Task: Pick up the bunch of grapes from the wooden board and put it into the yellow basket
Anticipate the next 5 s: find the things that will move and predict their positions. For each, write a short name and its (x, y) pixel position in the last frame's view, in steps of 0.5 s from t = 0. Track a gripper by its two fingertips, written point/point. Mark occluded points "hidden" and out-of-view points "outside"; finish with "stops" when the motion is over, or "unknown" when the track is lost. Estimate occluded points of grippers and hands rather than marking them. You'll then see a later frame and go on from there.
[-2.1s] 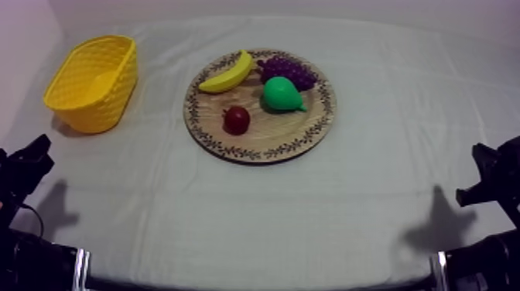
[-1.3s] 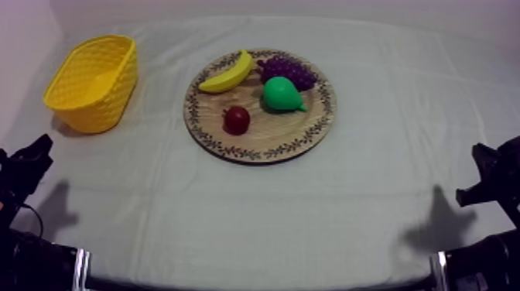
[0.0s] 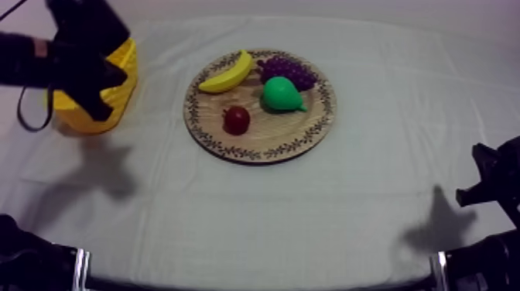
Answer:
green pear: (283, 94) (283, 94) (283, 94) (283, 94) (283, 94) (283, 94) (283, 94) (283, 94) (281, 96) (277, 101) (273, 100)
robot's left gripper: (121, 85)/(121, 85) (183, 52)/(183, 52) (249, 36)/(249, 36) (280, 23)/(280, 23) (271, 24)/(278, 42) (270, 18)/(285, 54) (279, 36)/(294, 72) (286, 48)/(300, 82) (288, 53)/(301, 86) (285, 58)/(299, 90) (281, 66)/(295, 94)

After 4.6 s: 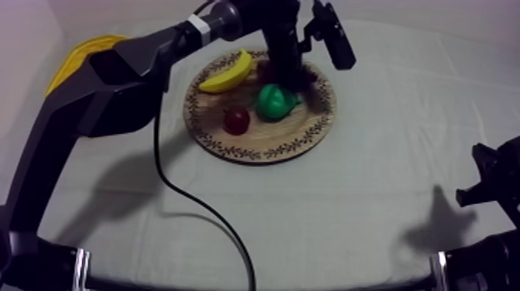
purple grape bunch: (288, 74) (285, 73) (281, 66) (275, 47) (221, 24) (145, 16) (106, 24) (76, 34) (82, 53) (89, 73) (95, 92)
green pear: (275, 102) (272, 99) (270, 97) stops
robot's left gripper: (284, 60)/(298, 91) (280, 66)/(294, 93) (279, 54)/(294, 81) (270, 33)/(288, 64) (216, 16)/(241, 40) (135, 9)/(164, 20) (73, 18)/(102, 20) (61, 32)/(91, 31) (77, 62)/(105, 62) (79, 74)/(111, 74) (71, 68)/(110, 68)

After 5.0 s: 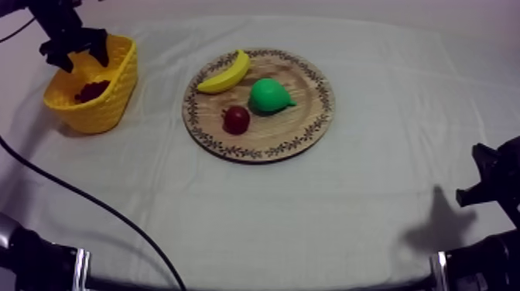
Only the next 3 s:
robot's left gripper: (71, 68)/(110, 68) (57, 52)/(87, 51) (30, 70)/(52, 70) (34, 89)/(41, 89) (46, 125)/(46, 125) (46, 145)/(46, 145) (44, 146)/(44, 146)

